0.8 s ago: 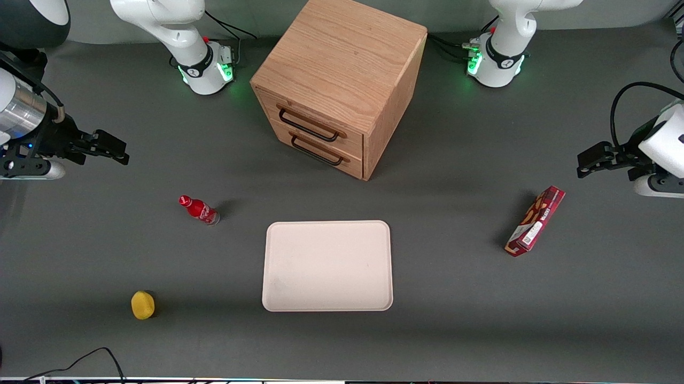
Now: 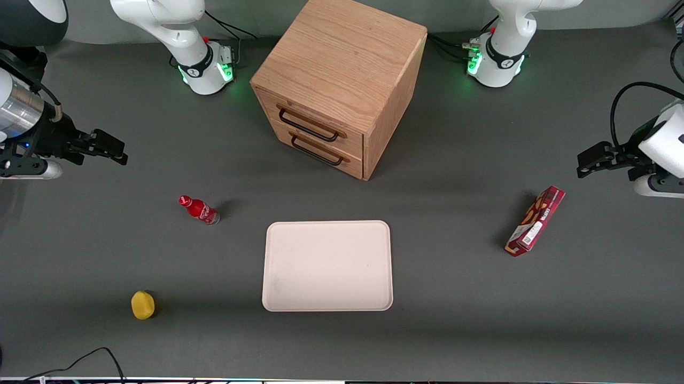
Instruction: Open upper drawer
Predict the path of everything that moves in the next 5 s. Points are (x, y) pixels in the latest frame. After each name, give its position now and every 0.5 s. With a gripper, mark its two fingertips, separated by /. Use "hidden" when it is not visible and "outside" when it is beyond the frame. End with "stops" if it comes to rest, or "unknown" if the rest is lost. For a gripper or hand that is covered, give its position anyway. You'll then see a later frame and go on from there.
wooden upper drawer with black handle: (327, 93) (327, 93) (327, 93) (327, 93) (327, 93) (327, 93) (324, 98) (311, 121) (301, 138) (295, 147) (291, 155)
gripper: (85, 161)/(125, 161) (124, 144)/(166, 136) (203, 120)/(237, 93) (254, 134)/(274, 100) (284, 148)/(299, 116) (291, 156)/(306, 126) (295, 159)/(309, 130) (281, 187)/(297, 158) (251, 216)/(266, 186) (222, 228)/(236, 196) (178, 193)/(212, 169)

